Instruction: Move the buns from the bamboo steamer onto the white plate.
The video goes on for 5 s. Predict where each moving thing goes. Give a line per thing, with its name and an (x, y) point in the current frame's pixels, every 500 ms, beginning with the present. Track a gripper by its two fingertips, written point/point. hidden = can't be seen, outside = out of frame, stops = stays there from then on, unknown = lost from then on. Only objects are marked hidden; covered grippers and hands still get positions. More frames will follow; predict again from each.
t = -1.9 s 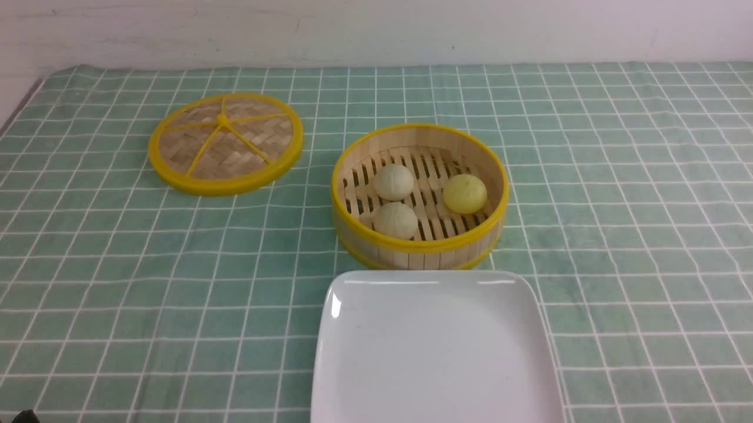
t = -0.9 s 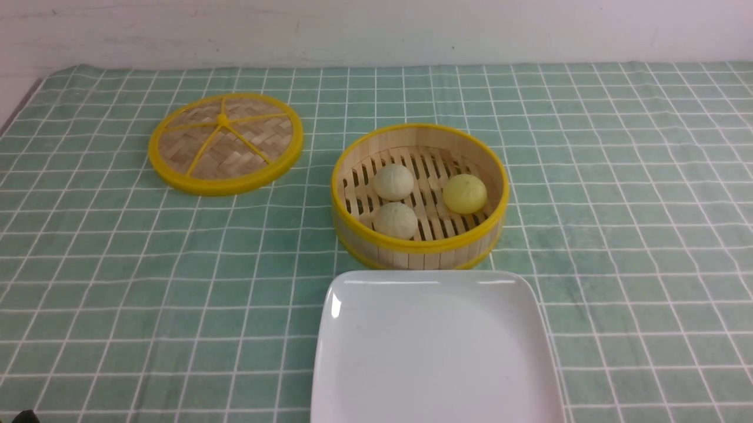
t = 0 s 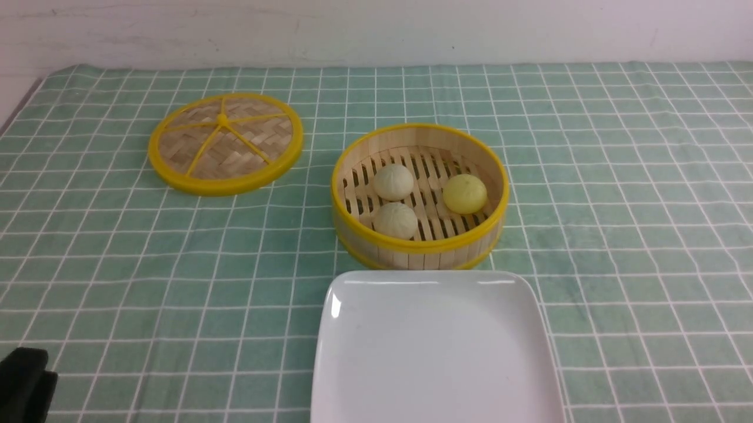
yellow bun: (465, 194) (465, 194) (465, 194) (465, 194) (464, 194) (476, 192) (508, 186) (497, 277) (489, 350) stops
robot's left gripper: (41, 377)/(33, 358) outside (149, 414)/(149, 414) (158, 415)/(159, 414) (138, 422)/(143, 420) (133, 415)/(145, 410) (131, 414)/(147, 409) (131, 411)/(147, 405) (126, 416)/(143, 410) (148, 382)/(160, 379) (246, 244)/(246, 244)
robot's right gripper: outside outside (656, 339)/(657, 339) (429, 282)/(430, 282) (474, 178)/(489, 171) (456, 192)/(470, 187) (500, 172)/(501, 171) (473, 320)/(478, 319) (485, 303)/(518, 292) (673, 283)/(673, 282) (750, 415)/(750, 415)

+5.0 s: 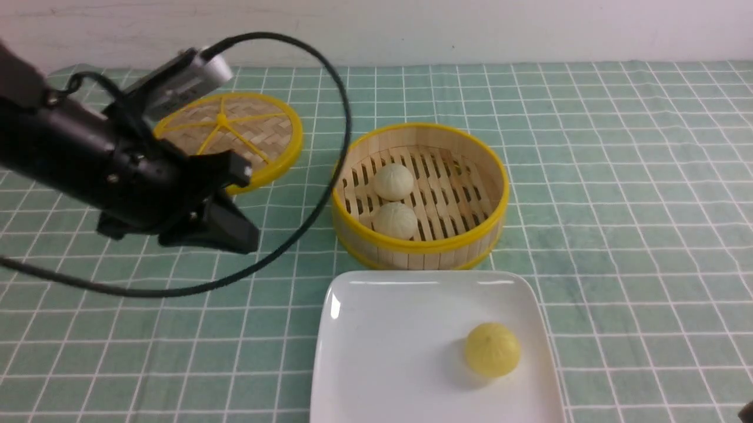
white bun: (395, 222) (395, 222) (398, 222) (393, 247) (390, 278) (391, 316) (393, 355) (393, 363) stops
white bun: (394, 182) (394, 182) hidden hidden hidden hidden hidden hidden (394, 182) (382, 102) (364, 120)
robot's left gripper: (246, 244)/(246, 244) (380, 199)/(404, 200) (379, 207)/(406, 210) (394, 167)/(397, 168) (411, 315)/(415, 317) (394, 319)/(426, 329) (393, 222)/(411, 228) (384, 138)/(390, 138) (370, 159)/(405, 160) (396, 153)/(398, 153) (361, 33)/(364, 33)
robot's right gripper: (750, 415)/(750, 415) outside outside outside outside outside outside/(737, 422) outside/(737, 422) outside/(735, 422) outside/(735, 422) outside/(730, 419)

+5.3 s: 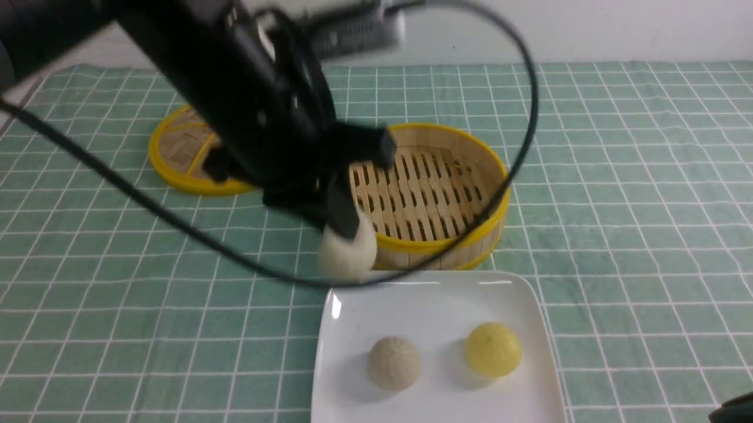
white bun: (347, 248) (406, 325) (423, 322) stops
robot's left gripper: (346, 225)/(349, 225) (406, 334)/(409, 335) (425, 309)/(434, 312) (410, 296)/(445, 306) (412, 265)/(452, 276) (411, 267)/(450, 278) (411, 267)/(451, 278) (428, 263)/(432, 265) (404, 202)/(404, 202) (211, 107)/(211, 107) outside
robot's right gripper: outside/(729, 420) (714, 422)/(726, 413) outside/(727, 413) outside/(728, 413) outside outside outside outside outside outside outside

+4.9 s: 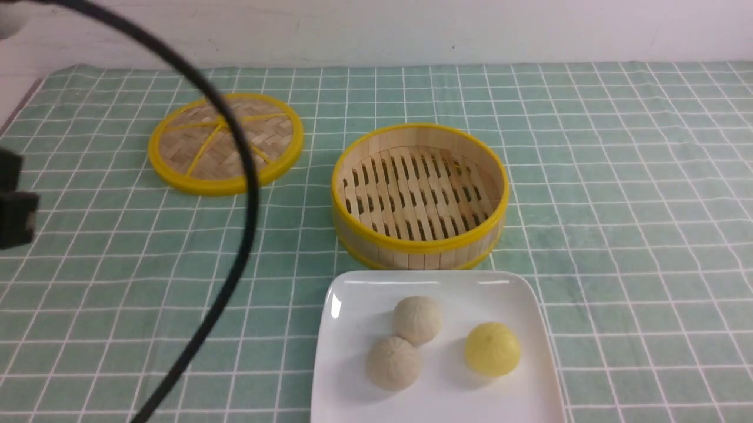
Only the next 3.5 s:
robot's left gripper: outside outside (127, 262)/(128, 263) (132, 312)/(133, 312) (51, 329)/(54, 330) outside outside outside

